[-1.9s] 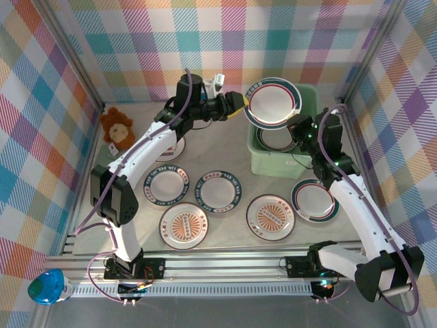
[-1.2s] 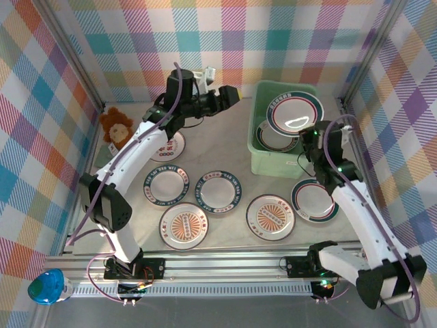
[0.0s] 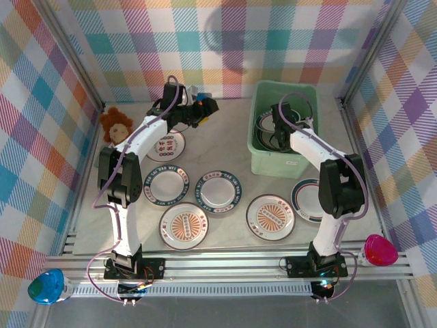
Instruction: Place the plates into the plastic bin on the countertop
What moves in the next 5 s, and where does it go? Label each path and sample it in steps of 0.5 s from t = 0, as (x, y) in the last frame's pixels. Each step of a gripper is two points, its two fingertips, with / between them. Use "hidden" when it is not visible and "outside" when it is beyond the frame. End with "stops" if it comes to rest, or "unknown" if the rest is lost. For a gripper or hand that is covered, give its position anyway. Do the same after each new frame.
plate with teal rim and red ring: (279, 124) (277, 129) (277, 132) stops
white plate with red characters: (165, 145) (165, 145) (165, 145) (165, 145) (165, 145) (165, 145) (165, 145) (165, 145) (163, 143) (160, 140) (158, 138)
robot's left gripper: (208, 118)/(218, 109) (208, 118)/(218, 110) (208, 120)/(218, 111) (208, 121)/(218, 112) (207, 122)/(218, 113) (185, 127)/(197, 117) (149, 152)/(161, 140) (145, 155)/(158, 144) (150, 157)/(163, 148) (154, 158)/(165, 149) (157, 157)/(164, 151)
robot's right gripper: (285, 130)/(285, 130) (284, 135)/(284, 135) (280, 133)/(281, 143) (278, 125)/(282, 147) (282, 117)/(287, 140) (292, 111)/(300, 135) (297, 113)/(314, 133) (324, 134)/(344, 156) (327, 138)/(347, 159) (323, 136)/(342, 157) (321, 138)/(340, 159)

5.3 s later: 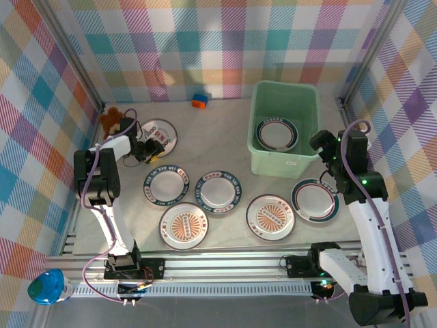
white plate with red characters: (157, 138) (158, 138) (160, 140) (160, 140) (160, 140) (169, 131) (177, 123) (189, 114) (218, 104) (247, 94) (253, 96)
robot's left gripper: (158, 157)/(163, 152) (157, 157)/(163, 151) (150, 155)/(160, 147) (148, 159)/(159, 149) (149, 159)/(156, 152) (153, 150)/(153, 149) (153, 141)/(153, 140) (171, 119)/(171, 119) (207, 99)/(207, 99) (224, 105)/(224, 105) (230, 106)/(230, 106)
robot's right gripper: (320, 138)/(339, 159) (320, 138)/(338, 158) (318, 137)/(336, 158) (315, 138)/(333, 158) (317, 138)/(333, 159) (317, 140)/(334, 161) (318, 143)/(334, 164) (292, 132)/(307, 147) (266, 120)/(277, 127) (265, 113)/(273, 119) (268, 106)/(272, 110)

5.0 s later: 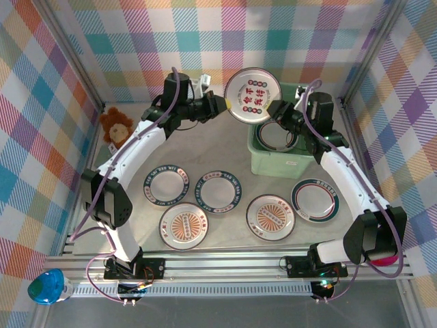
white plate with red characters: (253, 96) (259, 98) (285, 96) (285, 113) (282, 123) (278, 129) (277, 132) stops
robot's left gripper: (230, 106)/(230, 106) (226, 103)/(238, 95) (215, 101)/(230, 93) (213, 103)/(227, 94) (207, 105)/(220, 96) (195, 107)/(208, 98) stops
robot's right gripper: (268, 106)/(272, 110) (275, 106)/(276, 107) (295, 107)/(295, 107) (292, 123)/(293, 124) (284, 127)/(284, 128) (280, 131)/(281, 132) (281, 136)/(281, 136) (281, 134)/(282, 145) (281, 127)/(284, 149) (282, 120)/(285, 142) (280, 118)/(285, 140)

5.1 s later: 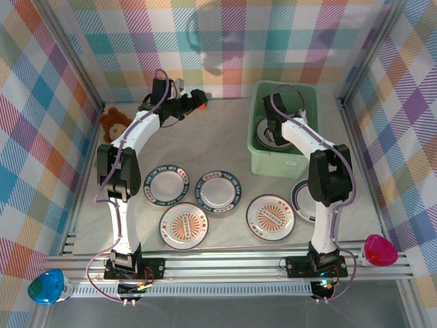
plate with lettered teal rim: (166, 185) (166, 185) (166, 185) (166, 185) (166, 185) (169, 182) (168, 171) (172, 126) (207, 90) (225, 88) (234, 90)
robot's left gripper: (193, 109)/(206, 99) (169, 126)/(186, 115) (142, 173)/(161, 160) (140, 195)/(158, 183) (146, 198)/(161, 189) (149, 194)/(155, 191) (151, 177)/(152, 177) (150, 131)/(150, 130) (186, 94)/(186, 94) (208, 95)/(208, 95) (211, 95)/(211, 95)
robot's right gripper: (279, 114)/(285, 136) (278, 104)/(290, 125) (273, 106)/(289, 123) (266, 120)/(282, 135) (273, 126)/(288, 142) (276, 130)/(292, 146) (280, 133)/(295, 150) (276, 132)/(293, 147) (255, 107)/(267, 117) (254, 99)/(262, 107) (258, 99)/(258, 100)

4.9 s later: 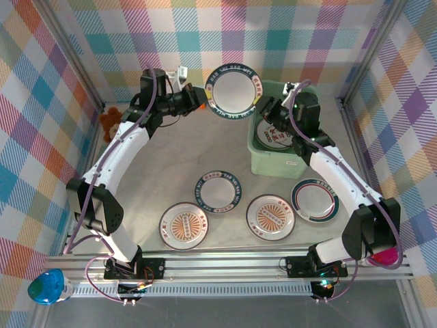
plate with lettered teal rim: (234, 91) (240, 87) (252, 81) (274, 101) (286, 115) (283, 120) (279, 125) (278, 128) (277, 130) stops
robot's left gripper: (210, 96)/(210, 96) (214, 94)/(215, 93) (206, 84)/(215, 78) (196, 93)/(207, 86) (190, 107)/(201, 100) (188, 109)/(200, 103) (183, 113)/(195, 107) (181, 117)/(192, 110) stops
robot's right gripper: (256, 100)/(258, 101) (258, 99)/(258, 99) (271, 94)/(271, 94) (299, 114)/(300, 115) (297, 131)/(297, 131) (294, 129)/(294, 130) (285, 136)/(286, 136) (284, 139)/(284, 139) (283, 136)/(284, 142) (279, 125)/(284, 147) (278, 123)/(283, 145)

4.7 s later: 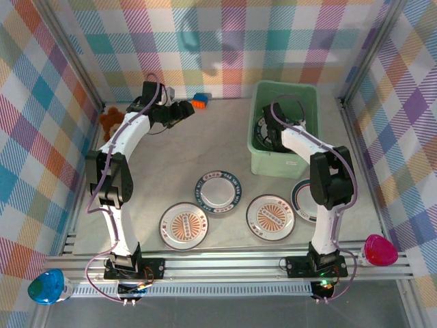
plate with lettered teal rim: (218, 192) (218, 192) (218, 192) (218, 192) (218, 192) (218, 192) (219, 188) (210, 157) (205, 121) (220, 108) (235, 109)
green plastic bin: (284, 128) (284, 128) (284, 129) (284, 129) (284, 130) (284, 130) (284, 130) (280, 127) (276, 124) stops
robot's left gripper: (181, 119)/(192, 112) (182, 119)/(193, 112) (184, 151)/(197, 148) (194, 181)/(206, 181) (196, 189)/(207, 189) (198, 189)/(203, 189) (203, 187)/(205, 187) (186, 158)/(186, 158) (181, 117)/(182, 116) (197, 112)/(197, 112) (213, 114)/(213, 114)
robot's right gripper: (278, 123)/(283, 145) (277, 124)/(283, 146) (285, 114)/(293, 138) (292, 131)/(303, 154) (291, 141)/(303, 163) (288, 141)/(301, 162) (287, 141)/(299, 162) (282, 141)/(295, 159) (268, 126)/(282, 138) (260, 124)/(273, 132) (253, 121)/(263, 126)

